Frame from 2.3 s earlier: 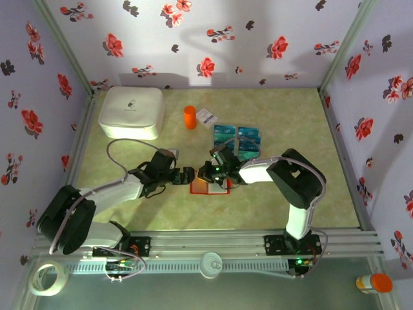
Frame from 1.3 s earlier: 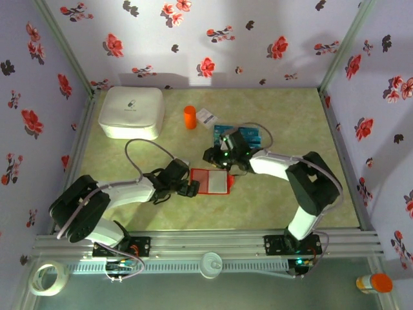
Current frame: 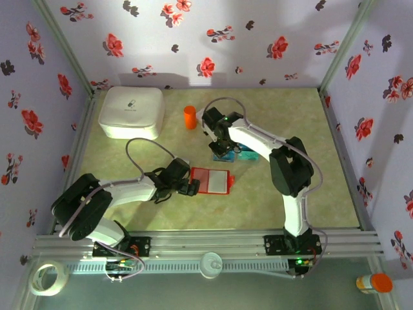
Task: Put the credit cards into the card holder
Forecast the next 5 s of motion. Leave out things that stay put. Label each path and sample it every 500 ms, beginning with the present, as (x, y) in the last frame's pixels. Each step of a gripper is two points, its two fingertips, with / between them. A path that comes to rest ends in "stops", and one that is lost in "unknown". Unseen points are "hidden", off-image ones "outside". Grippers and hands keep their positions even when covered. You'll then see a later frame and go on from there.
blue credit card: (224, 156) (224, 156) (224, 156) (227, 153) (229, 150) (229, 146) (227, 150) (224, 155) (225, 164) (222, 169) (217, 172)
robot's left gripper: (174, 179)/(195, 184) (174, 179)/(195, 184) (174, 178)/(195, 184) (174, 178)/(195, 184) (174, 178)/(195, 183) (174, 178)/(195, 183) (174, 178)/(195, 183) (175, 171)/(196, 176) (180, 164)/(201, 171) (177, 170)/(197, 179) (174, 175)/(194, 183)
robot's right gripper: (220, 153)/(226, 148) (221, 154)/(226, 150) (223, 152)/(225, 150) (229, 148)/(230, 147) (229, 147)/(230, 147) (228, 145)/(228, 145) (226, 145)/(226, 145) (226, 151)/(226, 151) (230, 164)/(231, 164) (223, 170)/(223, 170) (219, 174)/(220, 174)

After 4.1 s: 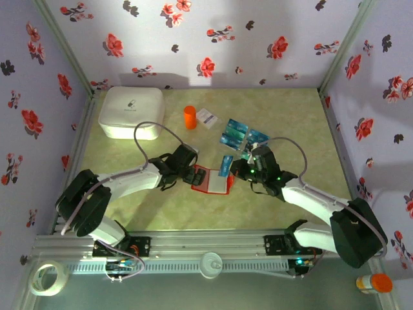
blue credit card: (226, 166) (221, 169) (216, 172) (213, 174) (212, 175) (211, 178) (211, 181) (210, 183) (207, 182) (205, 182) (203, 182)
robot's left gripper: (180, 166)/(200, 174) (176, 172)/(196, 180) (173, 175)/(194, 183) (173, 176)/(194, 183) (173, 176)/(194, 183) (173, 176)/(194, 183) (173, 176)/(194, 183) (174, 176)/(194, 183) (174, 176)/(194, 183) (174, 176)/(194, 183) (170, 170)/(192, 174)
robot's right gripper: (231, 166)/(231, 166) (221, 172)/(221, 172) (219, 174)/(220, 175) (218, 174)/(218, 174) (217, 176)/(218, 176) (217, 178)/(217, 178) (217, 183)/(218, 183) (217, 184)/(217, 184) (216, 184)/(216, 184) (210, 183)/(210, 183) (210, 177)/(214, 177)

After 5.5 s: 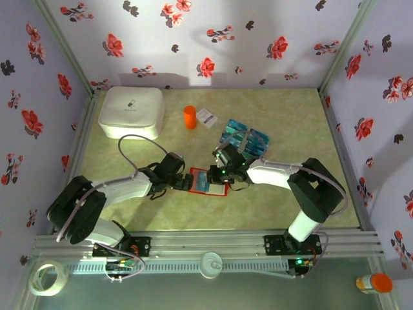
robot's left gripper: (167, 176)/(188, 180) (167, 177)/(188, 181) (167, 177)/(188, 181) (167, 177)/(188, 181) (167, 177)/(188, 181) (164, 175)/(186, 177) (162, 167)/(184, 167) (181, 164)/(202, 168) (187, 173)/(208, 179) stops
robot's right gripper: (208, 179)/(209, 179) (205, 181)/(205, 181) (204, 180)/(204, 180) (205, 180)/(205, 180) (203, 181)/(203, 181) (203, 181)/(204, 181) (211, 168)/(213, 168) (223, 173)/(224, 173) (220, 173)/(220, 173) (220, 176)/(220, 176) (215, 176)/(216, 176)

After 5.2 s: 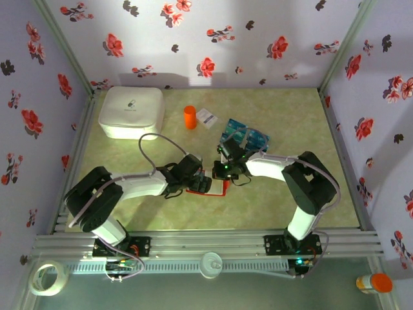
robot's left gripper: (187, 177)/(207, 183) (186, 177)/(206, 183) (188, 177)/(208, 182) (188, 178)/(205, 183) (188, 178)/(204, 182) (188, 178)/(204, 182) (188, 178)/(204, 182) (188, 178)/(204, 182) (188, 176)/(206, 181) (173, 167)/(193, 170) (167, 171)/(188, 173)
robot's right gripper: (214, 176)/(215, 176) (214, 176)/(214, 176) (213, 175)/(213, 175) (211, 175)/(215, 175) (211, 172)/(219, 173) (208, 172)/(216, 175) (206, 172)/(214, 174) (206, 172)/(213, 174) (204, 168)/(210, 171) (192, 166)/(200, 169) (187, 169)/(195, 172)

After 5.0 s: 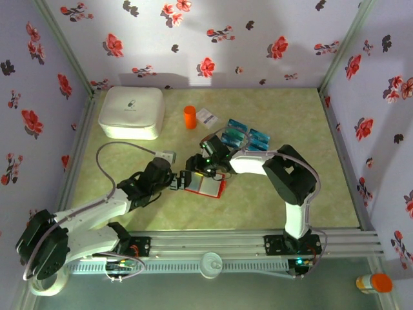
teal credit card: hidden hidden hidden (251, 160) (251, 160) (251, 160) (251, 160) (251, 160) (250, 160) (243, 156) (231, 158)
clear stand with blue and teal cards: (245, 143) (245, 143) (245, 143) (245, 143) (245, 143) (245, 143) (245, 143) (245, 143) (245, 143) (253, 141) (254, 140)
robot's left gripper: (167, 171)/(188, 173) (169, 175)/(190, 177) (170, 178)/(190, 181) stops
robot's right gripper: (187, 169)/(195, 172) (187, 165)/(194, 168) (206, 159)/(215, 161) (219, 181)/(228, 182) (229, 180)/(229, 180) (230, 173)/(238, 174) (244, 151)/(252, 150) (248, 154)/(253, 153) (248, 158)/(251, 156) (249, 156)/(249, 156) (241, 150)/(241, 150)

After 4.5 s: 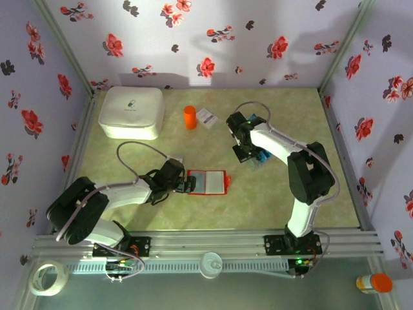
teal credit card: (243, 156) (231, 158) (217, 163) (203, 173) (201, 177) (201, 176) (203, 173) (207, 172) (215, 174) (214, 171) (212, 172)
robot's right gripper: (248, 156)/(249, 156) (241, 150)/(241, 150) (215, 165)/(215, 165) (206, 170)/(206, 170) (205, 174)/(205, 174) (205, 174)/(205, 174) (204, 174)/(205, 174) (214, 165)/(214, 165) (219, 173)/(220, 173) (218, 169)/(218, 170) (216, 171)/(216, 171)

